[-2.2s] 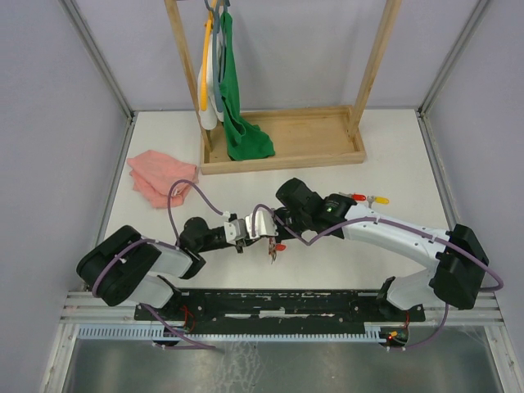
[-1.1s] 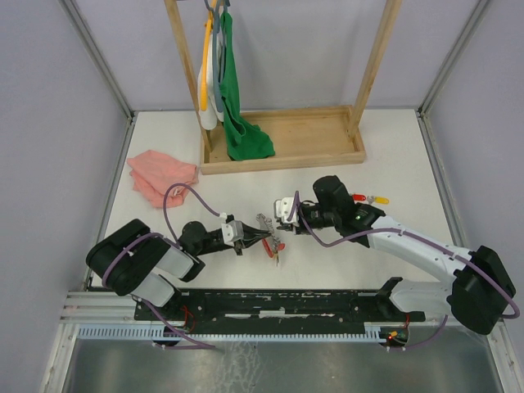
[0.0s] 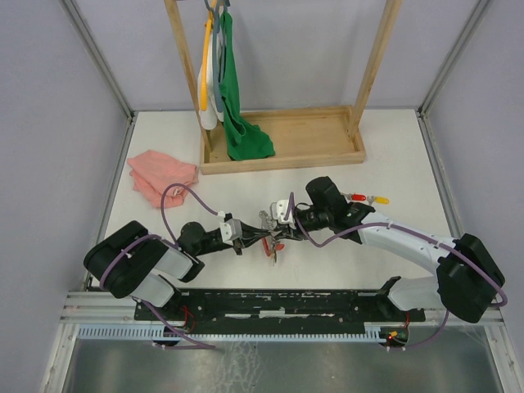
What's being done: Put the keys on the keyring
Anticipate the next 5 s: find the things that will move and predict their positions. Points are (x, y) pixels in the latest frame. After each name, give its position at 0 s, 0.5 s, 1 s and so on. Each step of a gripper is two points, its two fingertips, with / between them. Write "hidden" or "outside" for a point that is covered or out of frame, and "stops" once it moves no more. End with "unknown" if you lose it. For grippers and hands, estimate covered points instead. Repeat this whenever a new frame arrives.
robot's right gripper: (275, 237)/(274, 232) (273, 235)/(272, 231) (272, 232)/(272, 232) (275, 235)/(275, 235) (278, 236)/(278, 236) (277, 234)/(277, 234) (278, 235)/(278, 234) (283, 231)/(283, 225) (276, 232)/(276, 225) (274, 234)/(274, 229) (274, 233)/(274, 233)

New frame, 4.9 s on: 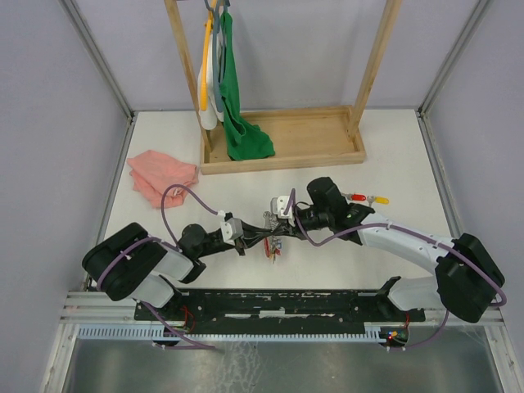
robot's right gripper: (273, 233)/(273, 233) (276, 231)/(276, 231) (283, 233)/(283, 233) (281, 233)/(281, 233) (282, 235)/(282, 235) (281, 236)/(281, 236) (286, 236)/(286, 233) (282, 229)/(283, 225) (281, 230)/(282, 226) (281, 231)/(281, 227) (281, 236)/(281, 230)

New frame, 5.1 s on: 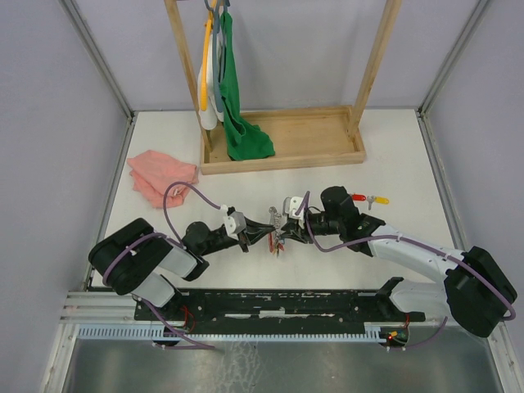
keyring bunch with red handle: (276, 233) (277, 233) (278, 236) (280, 240) (281, 244) (281, 242) (280, 240) (278, 238) (277, 238) (274, 238) (278, 242)
robot's left gripper: (275, 227)/(275, 227) (275, 228)/(275, 228) (275, 229)/(275, 229) (276, 233)/(277, 237) (277, 234)/(278, 239) (280, 234)/(280, 238) (279, 237)/(279, 237) (276, 234)/(276, 234) (275, 233)/(275, 233) (275, 233)/(275, 233) (276, 234)/(276, 238)

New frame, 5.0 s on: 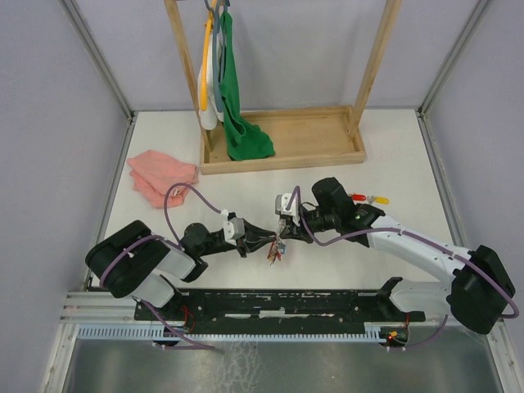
keyring bunch with red handle: (278, 242) (280, 244) (277, 244) (278, 245) (277, 245) (271, 236) (265, 233) (260, 232) stops
robot's left gripper: (276, 234)/(276, 237) (277, 236)/(277, 241) (278, 235)/(279, 240) (279, 236)/(280, 241) (279, 239)/(279, 239) (275, 232)/(275, 232) (267, 227)/(267, 227) (266, 228)/(266, 228) stops
robot's right gripper: (280, 236)/(280, 236) (282, 240)/(282, 240) (282, 240)/(282, 240) (281, 241)/(281, 241) (281, 240)/(281, 240) (280, 232)/(282, 220) (298, 211)/(314, 199) (311, 208)/(337, 202) (332, 197)/(354, 199) (346, 187)/(358, 191) (350, 193)/(354, 194)

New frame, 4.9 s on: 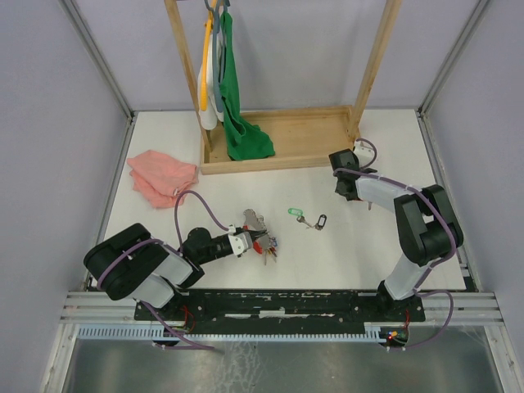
key with red tag: (354, 196) hidden hidden hidden hidden (342, 208) stops
robot's left gripper: (267, 232)/(267, 232) (267, 230)/(267, 230) (267, 230)/(267, 230) (265, 227)/(265, 227) (261, 222)/(261, 222) stops
robot's right gripper: (348, 189)/(357, 192) (351, 196)/(351, 196) (330, 212)/(337, 212) (293, 219)/(304, 213) (272, 225)/(280, 216) (267, 224)/(274, 216) (264, 221)/(269, 215) (263, 222)/(268, 217) (262, 220)/(267, 214) (260, 219)/(264, 214) (261, 217)/(261, 217)

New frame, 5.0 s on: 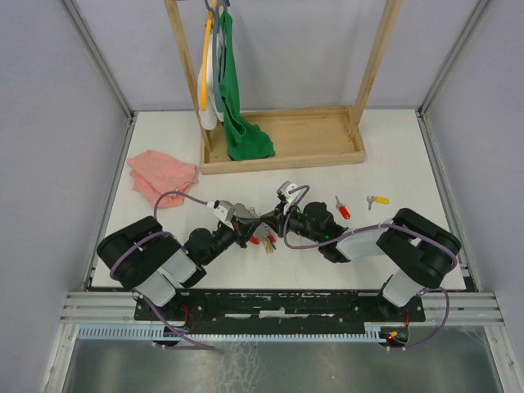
robot's left gripper: (261, 220)/(261, 220) (258, 215)/(262, 217) (257, 217)/(262, 220) (262, 217)/(265, 219) (262, 220)/(264, 221) (263, 220)/(263, 220) (262, 224)/(262, 224) (263, 231)/(263, 231) stops
robot's right gripper: (261, 217)/(261, 217) (262, 215)/(262, 215) (264, 216)/(264, 216) (264, 217)/(264, 217) (264, 217)/(264, 217) (264, 218)/(264, 218) (266, 215)/(273, 207) (283, 210)/(307, 197) (317, 213)/(339, 210) (337, 204)/(356, 208) (323, 206)/(339, 209)

